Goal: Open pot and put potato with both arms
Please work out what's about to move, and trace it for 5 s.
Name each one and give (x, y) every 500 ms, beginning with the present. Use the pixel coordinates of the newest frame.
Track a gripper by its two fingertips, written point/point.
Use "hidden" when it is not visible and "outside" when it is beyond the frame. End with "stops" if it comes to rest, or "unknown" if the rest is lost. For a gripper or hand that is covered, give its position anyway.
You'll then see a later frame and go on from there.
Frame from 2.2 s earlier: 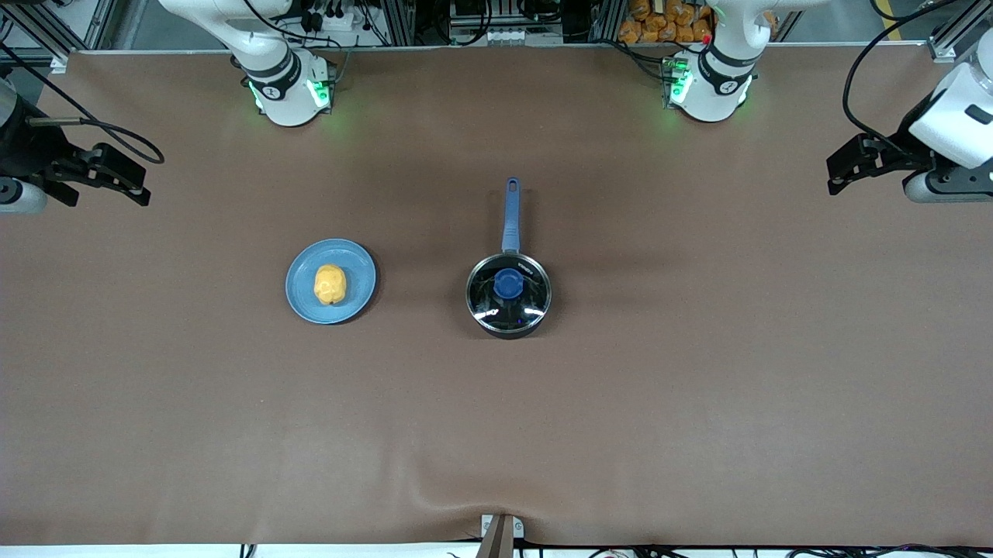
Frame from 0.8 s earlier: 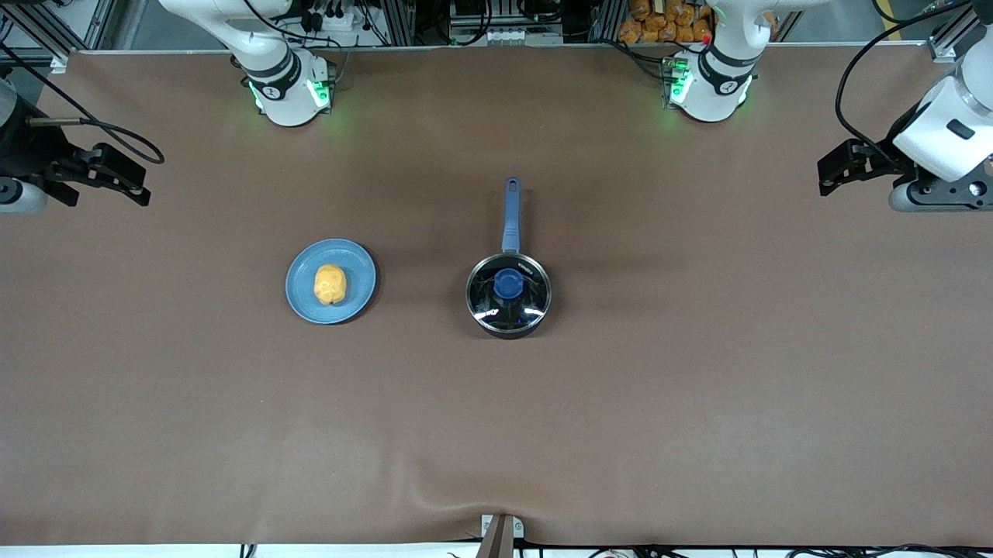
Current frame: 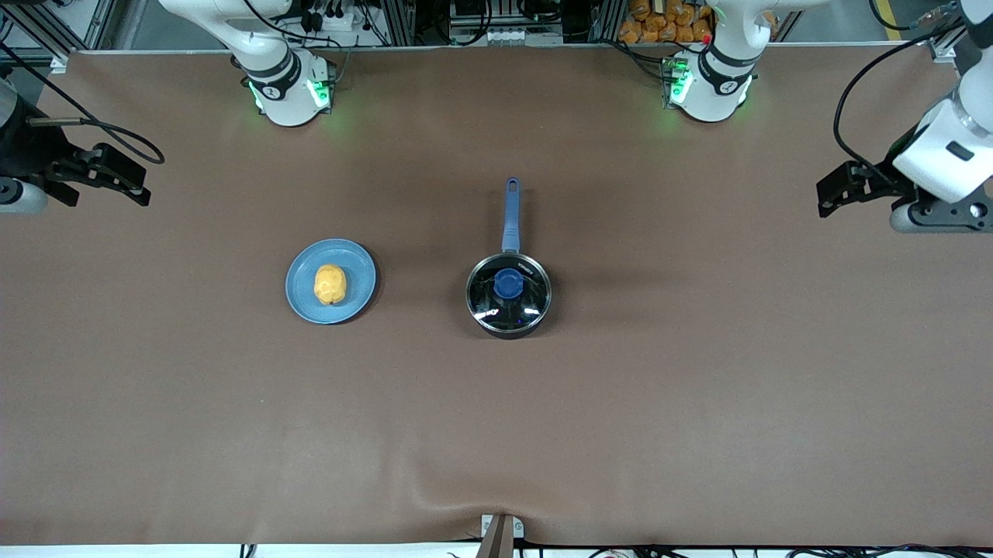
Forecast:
glass lid with blue knob: (509, 293) (509, 293) (509, 293) (509, 293) (509, 293) (509, 293) (509, 293) (509, 293) (511, 292) (516, 292) (593, 311)
robot's left gripper: (824, 213)/(891, 213) (831, 220)/(900, 219) (840, 204)/(911, 203) (823, 205)/(892, 204) (640, 243)/(698, 242) (518, 265)/(569, 264) (488, 279)/(533, 282) (488, 288)/(532, 291) (494, 293)/(520, 295) (498, 295)/(518, 296) (578, 311)/(600, 310)
robot's right gripper: (79, 200)/(145, 199) (79, 200)/(145, 199) (80, 200)/(146, 199) (80, 199)/(146, 199) (82, 199)/(148, 199) (85, 201)/(150, 200) (106, 215)/(168, 214) (112, 221)/(173, 220) (167, 227)/(220, 223) (237, 252)/(281, 248) (278, 271)/(319, 266)

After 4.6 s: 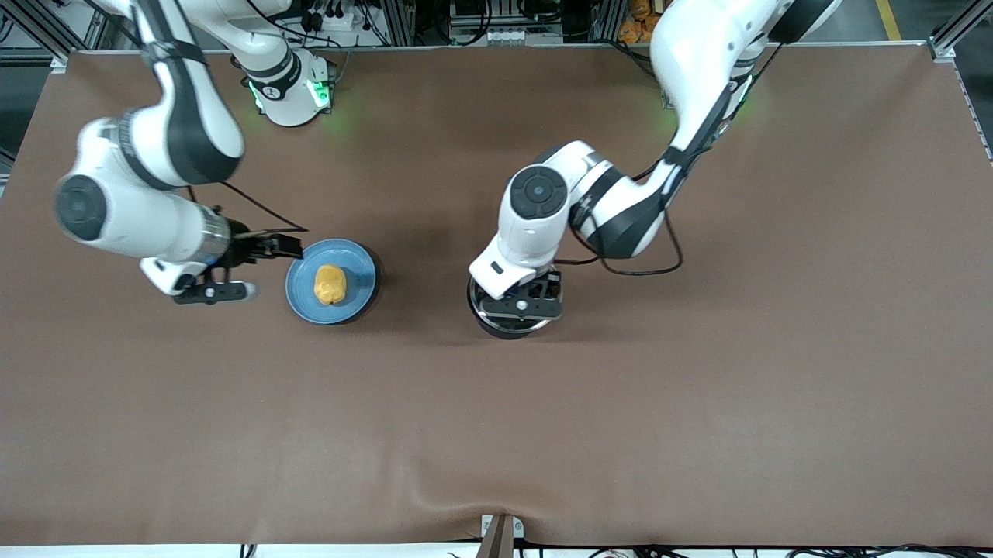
glass lid with blue knob: (517, 291) (616, 317) (733, 353) (735, 357) stops
yellow potato: (329, 284) (329, 284) (329, 284) (360, 286) (392, 288) (426, 291) (471, 295) (510, 300) (505, 304) stops
robot's left gripper: (505, 295)/(525, 296) (612, 322)/(634, 321) (730, 360)/(752, 360) (735, 364)/(753, 364) (724, 362)/(745, 362) (721, 369)/(764, 368) (763, 371)/(814, 370) (818, 310)/(881, 305) (830, 261)/(896, 256) (833, 222)/(900, 217) (838, 182)/(902, 177)
robot's right gripper: (255, 258)/(298, 253) (280, 276)/(321, 271) (305, 291)/(343, 286) (314, 291)/(340, 286) (312, 291)/(343, 287) (425, 296)/(458, 294) (487, 301)/(517, 298) (494, 302)/(522, 300) (485, 308)/(526, 307) (460, 303)/(507, 307) (314, 308)/(368, 318)

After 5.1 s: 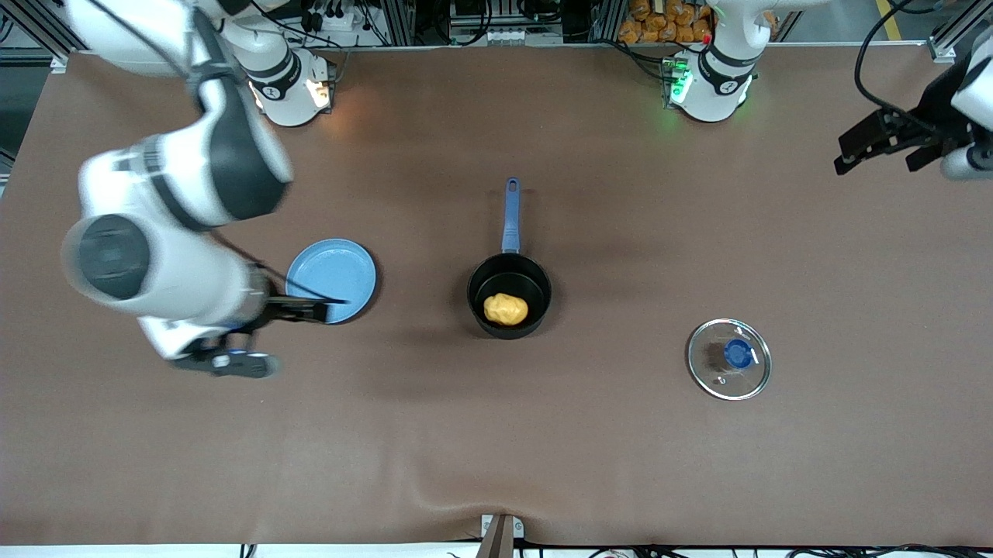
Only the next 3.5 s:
robot's left gripper: (840, 170)/(906, 166) (856, 155)/(922, 149) (832, 154)/(899, 151) (847, 159)/(915, 152) stops
robot's right gripper: (262, 311)/(317, 317) (145, 308)/(207, 308) (110, 212)/(172, 215) (73, 184)/(140, 181) (51, 190)/(120, 189) stops

